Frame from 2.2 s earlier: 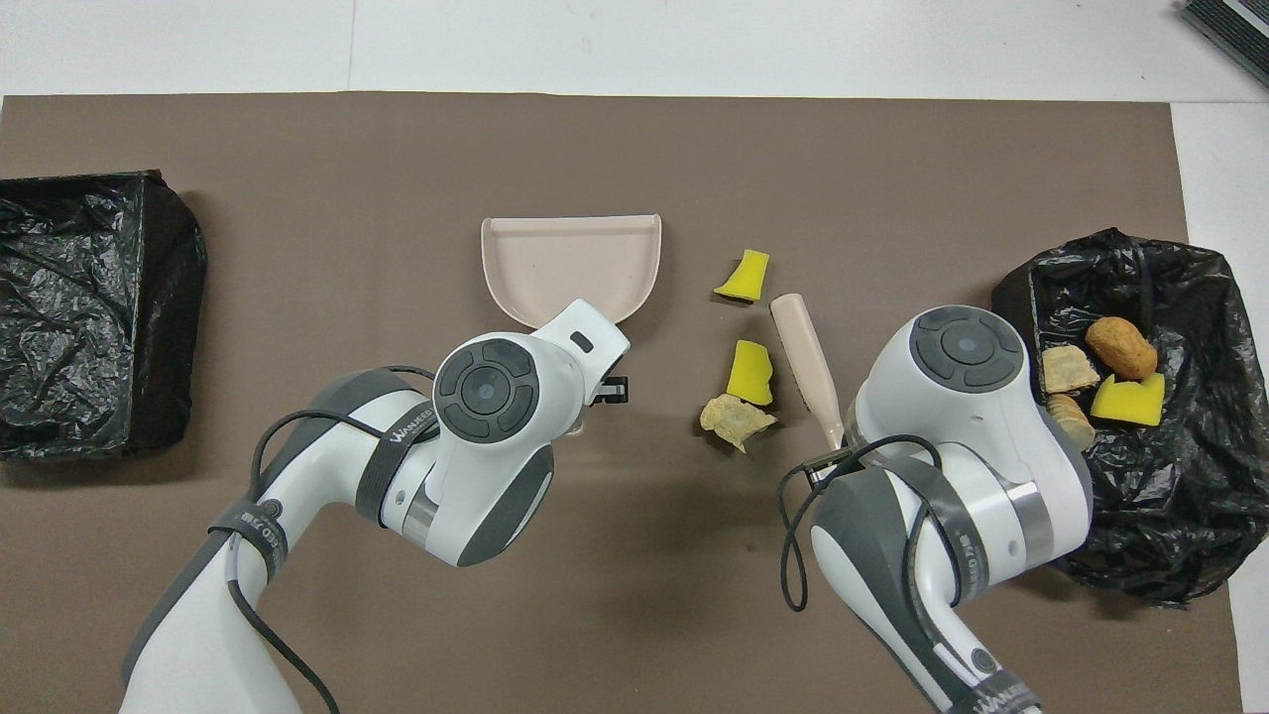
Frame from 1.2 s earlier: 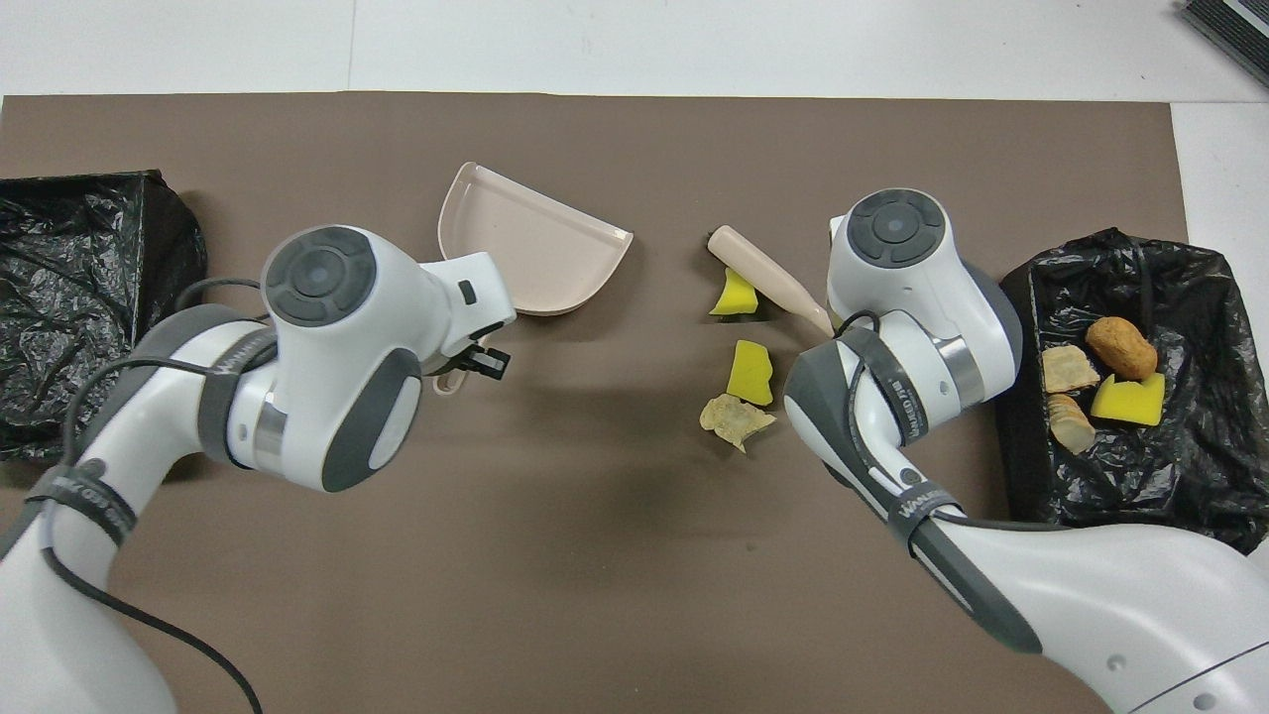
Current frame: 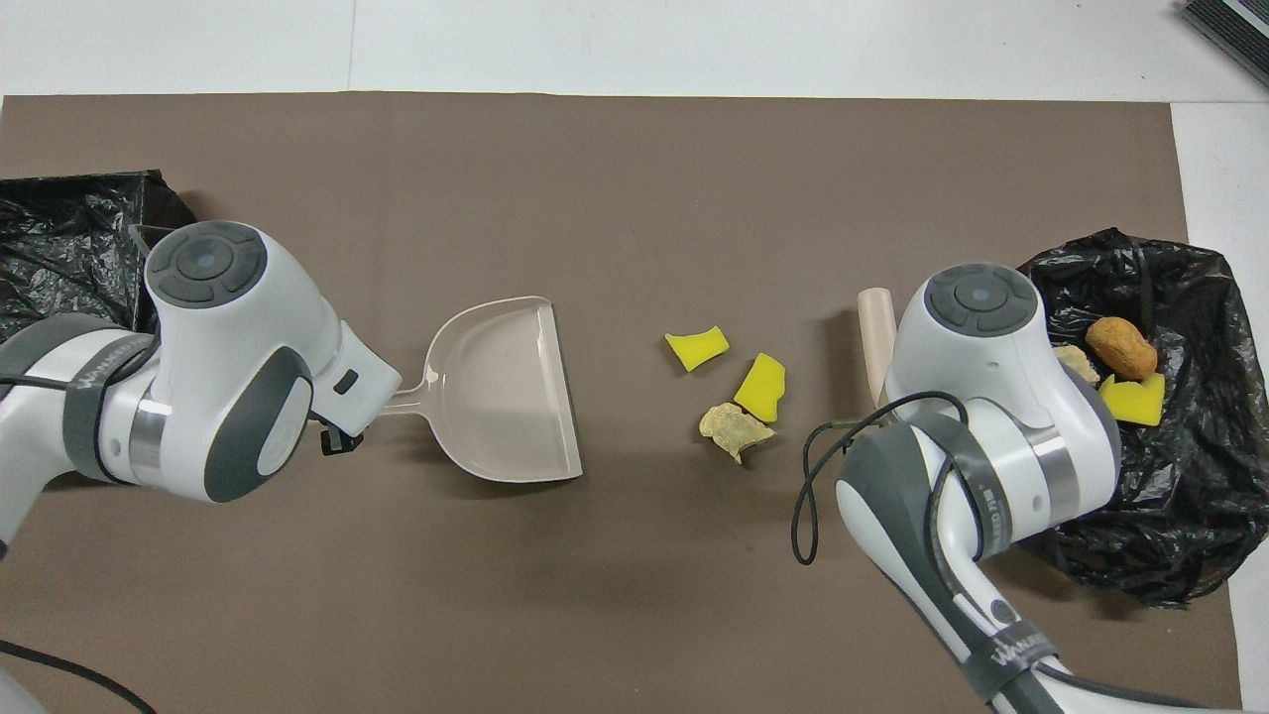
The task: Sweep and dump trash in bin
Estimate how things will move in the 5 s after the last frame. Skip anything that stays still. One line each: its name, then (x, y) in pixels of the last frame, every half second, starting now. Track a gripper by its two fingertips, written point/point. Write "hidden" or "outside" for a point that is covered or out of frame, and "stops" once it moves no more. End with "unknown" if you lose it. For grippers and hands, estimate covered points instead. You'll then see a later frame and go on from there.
beige dustpan: (484, 393) (525, 391) (526, 391) (529, 391) (529, 391) (529, 391) (529, 391) (519, 391) (452, 362) (308, 336) (150, 328)
beige hand brush: (882, 413) (818, 459) (651, 460) (628, 433) (727, 383) (667, 404) (633, 422) (746, 431) (731, 461) (655, 496) (607, 522)
yellow sponge wedge: (696, 347) (696, 347) (637, 328) (624, 314) (614, 318) (583, 328) (564, 334) (566, 332) (505, 299) (367, 268) (212, 257)
yellow sponge chunk: (759, 385) (759, 385) (618, 383) (579, 365) (578, 366) (561, 370) (544, 373) (535, 370) (469, 340) (330, 313) (174, 306)
croissant piece: (734, 430) (734, 430) (594, 430) (550, 424) (553, 420) (553, 420) (552, 424) (539, 423) (476, 392) (338, 370) (185, 367)
robot's left gripper: (397, 427)/(393, 402) (405, 431)/(401, 407) (408, 432)/(403, 408) (412, 428)/(408, 403) (412, 428)/(408, 403) (412, 428)/(408, 403) (410, 425)/(407, 401) (402, 420)/(400, 396) (329, 392)/(329, 366) (185, 358)/(184, 329) outside
robot's right gripper: (871, 527)/(849, 525) (752, 531)/(731, 531) (631, 544)/(611, 541) (628, 526)/(605, 526) (789, 423)/(771, 436) (707, 450)/(690, 462) (663, 494)/(642, 502) (782, 514)/(757, 517) (767, 552)/(742, 552) (638, 594)/(614, 594) (611, 600)/(589, 600)

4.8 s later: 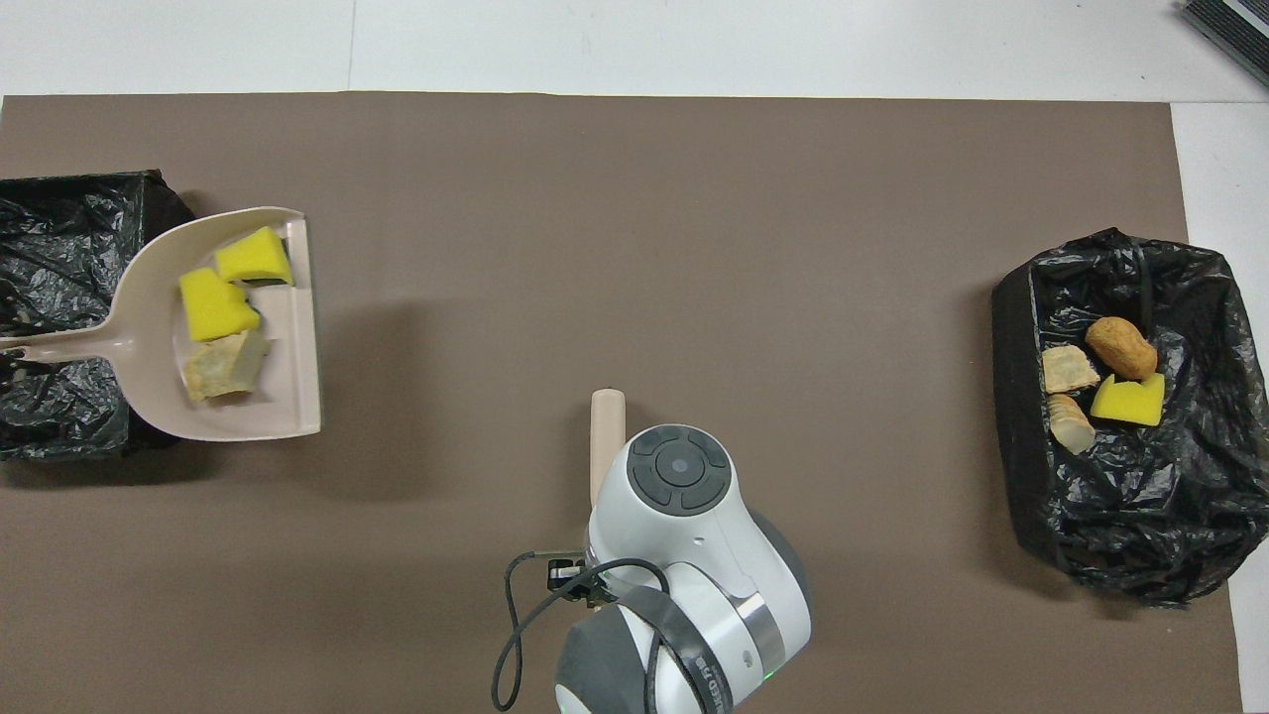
beige dustpan: (190, 327) (78, 329) (7, 350) (6, 351) (6, 344) hidden hidden (4, 278) (98, 276) (282, 250) (343, 244)
yellow sponge wedge: (254, 256) (135, 260) (38, 286) (11, 291) (10, 284) (44, 260) (54, 254) (54, 254) (54, 254) hidden hidden
yellow sponge chunk: (216, 303) (98, 309) (10, 328) hidden hidden (50, 296) (50, 296) (50, 296) (50, 296) (50, 296) hidden
croissant piece: (226, 365) (112, 371) (18, 382) (1, 370) (2, 363) (65, 361) (95, 365) stops
robot's left gripper: (39, 364)/(40, 335) outside outside outside outside outside outside outside outside (169, 347)/(148, 326) (390, 339)/(363, 330)
robot's right gripper: (614, 598)/(591, 598) (609, 609)/(587, 609) (611, 612)/(589, 612) (642, 573)/(569, 577) (776, 401)/(697, 402) (930, 333)/(840, 328) (1155, 367)/(1036, 348) outside/(1170, 352) outside/(1197, 357) outside/(1169, 357) outside/(1173, 357)

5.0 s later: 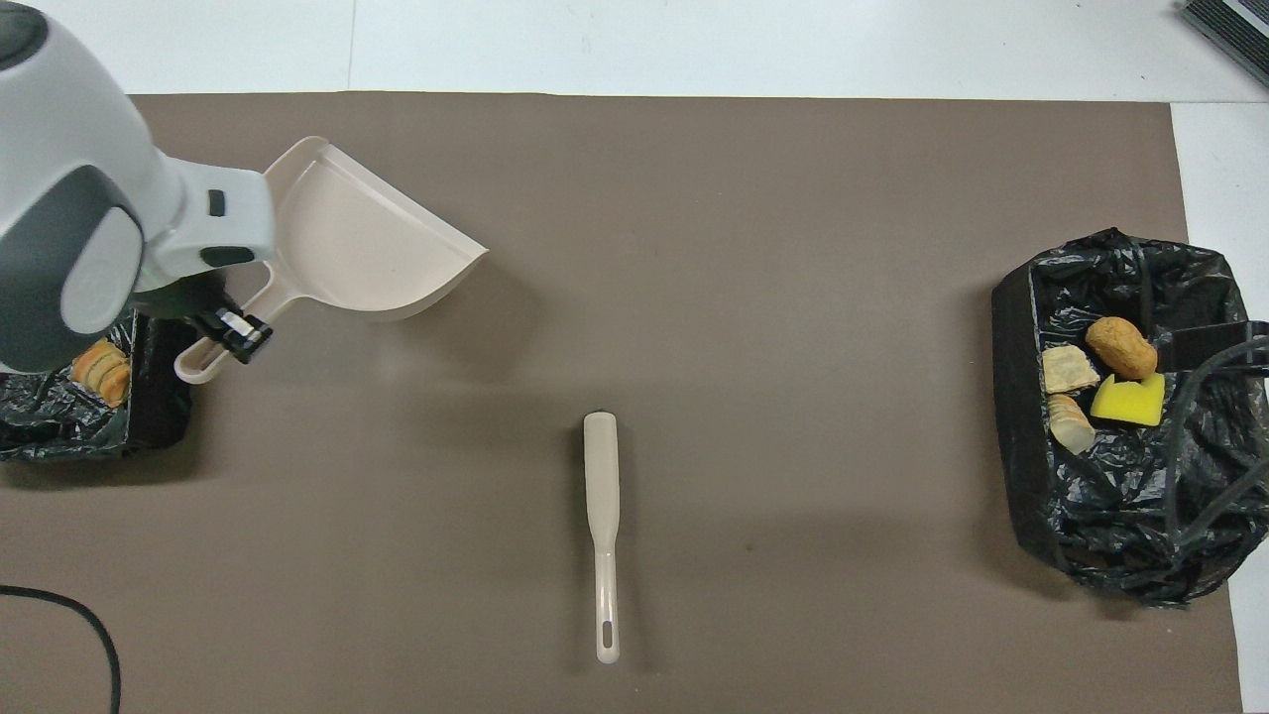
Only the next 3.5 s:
beige dustpan: (347, 244) (557, 232) (598, 254) (605, 261) stops
robot's left gripper: (407, 337)/(380, 329) (559, 335)/(533, 333) (617, 358)/(589, 359) (553, 327)/(475, 339) (412, 296)/(329, 304) (262, 312)/(169, 301) (191, 345)/(91, 323) (151, 342)/(41, 333)
robot's right gripper: outside/(1174, 357) outside/(1162, 357) outside/(1157, 357) outside/(1157, 357) (1215, 358)/(1108, 358) (1205, 356)/(1101, 355) (1236, 348)/(1126, 352) (1228, 358)/(1119, 362)

